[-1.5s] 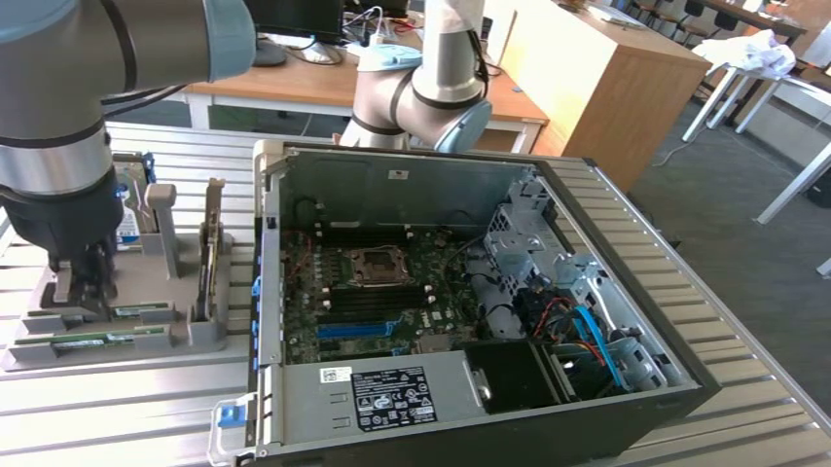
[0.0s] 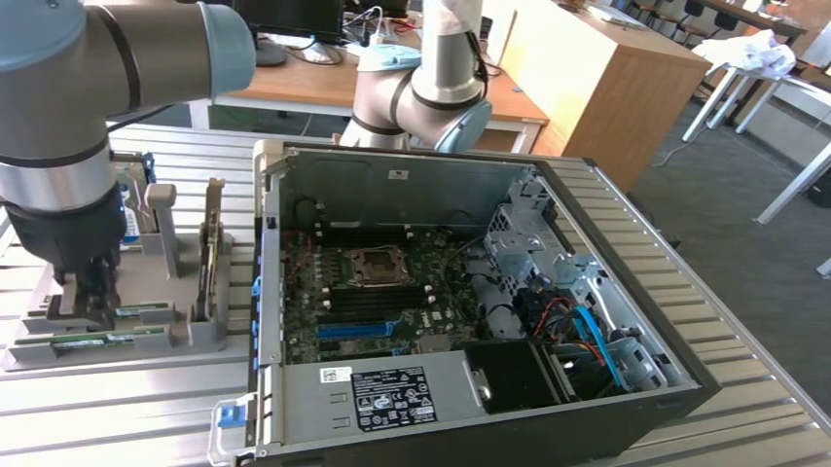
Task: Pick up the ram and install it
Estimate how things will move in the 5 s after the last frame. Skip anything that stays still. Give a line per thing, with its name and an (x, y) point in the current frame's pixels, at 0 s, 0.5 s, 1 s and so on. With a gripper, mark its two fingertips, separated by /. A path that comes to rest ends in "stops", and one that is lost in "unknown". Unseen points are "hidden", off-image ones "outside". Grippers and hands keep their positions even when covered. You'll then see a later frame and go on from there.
gripper: (108, 309)/(103, 328) (109, 312)/(104, 331) (110, 314)/(105, 333) (110, 315)/(105, 334) (109, 316)/(104, 336) (110, 318)/(104, 337) (111, 321)/(106, 340) (111, 322)/(106, 342) (114, 322)/(109, 342) stops

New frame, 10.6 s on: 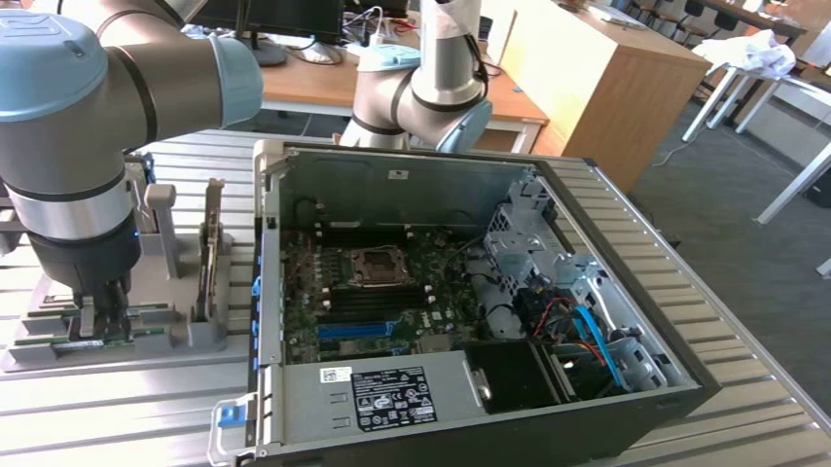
green RAM stick: (92, 345) (92, 345) (92, 345) (92, 344) (91, 343) (91, 343) (89, 336) (85, 326) (79, 315) (73, 302) (67, 288)
gripper: (119, 335)/(118, 336) (119, 335)/(118, 336) (119, 335)/(118, 336) (119, 335)/(119, 336) (119, 335)/(119, 336) (119, 334)/(118, 335) (116, 329)/(116, 330) (113, 321)/(113, 322) (109, 309)/(109, 310) (104, 295)/(104, 296) (95, 270)/(94, 271)

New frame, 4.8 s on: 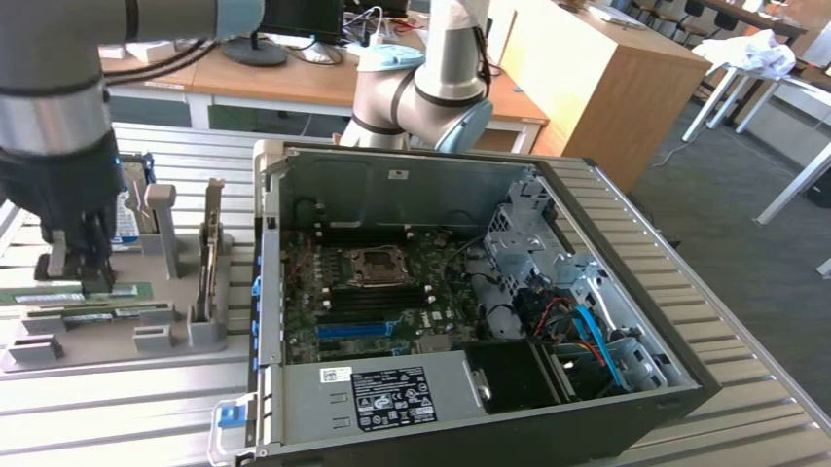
green RAM stick: (69, 294) (64, 278) (59, 262) (54, 248) (52, 242) (49, 236) (47, 229) (45, 222) (42, 216) (40, 208) (36, 200)
gripper: (101, 288)/(101, 289) (89, 256)/(88, 257) (86, 248)/(86, 250) (83, 241)/(83, 242) (81, 234)/(80, 235) (78, 228)/(78, 229) (76, 221)/(75, 222) (73, 215)/(73, 216) (70, 207)/(70, 208) (67, 199)/(67, 200) (64, 191)/(64, 192)

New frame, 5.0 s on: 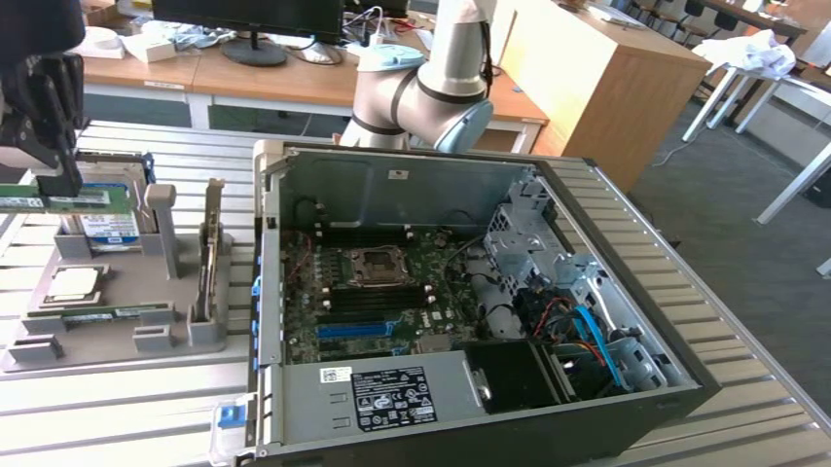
green RAM stick: (36, 200) (34, 194) (32, 188) (31, 182) (28, 175) (27, 174) (28, 174) (34, 174) (41, 174) (47, 174) (54, 174)
gripper: (64, 191)/(64, 192) (62, 186)/(62, 187) (60, 180)/(60, 181) (58, 173)/(57, 174) (55, 166)/(54, 167) (55, 165)/(54, 166) (56, 165)/(55, 166) (60, 165)/(59, 166) (67, 165)/(66, 166) (76, 166)/(76, 167) (86, 166)/(85, 167)

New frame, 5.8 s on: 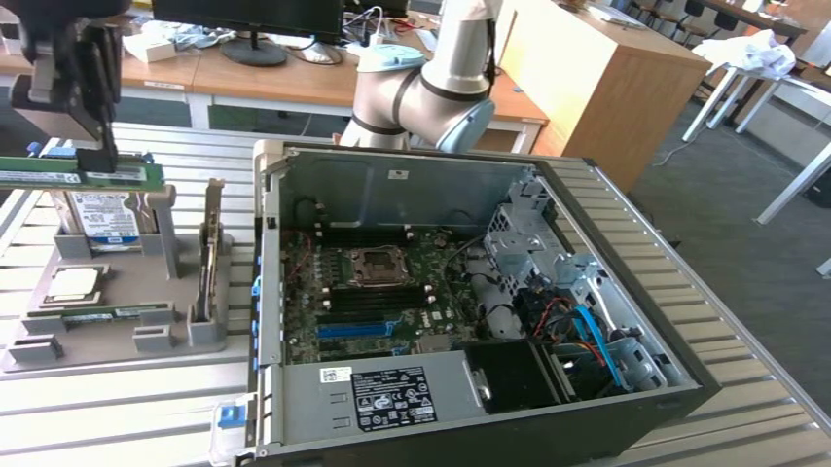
green RAM stick: (66, 174) (77, 174) (90, 175) (104, 175) (120, 176) (136, 176) (152, 177) (168, 178) (183, 179) (199, 179) (214, 180)
gripper: (101, 167)/(101, 168) (114, 168)/(113, 168) (129, 168)/(129, 169) (145, 169)/(144, 170) (161, 170)/(160, 171) (176, 170)/(176, 171) (191, 171)/(191, 172) (205, 171)/(205, 172) (219, 172)/(219, 173) (234, 173)/(234, 174) (248, 173)/(248, 174)

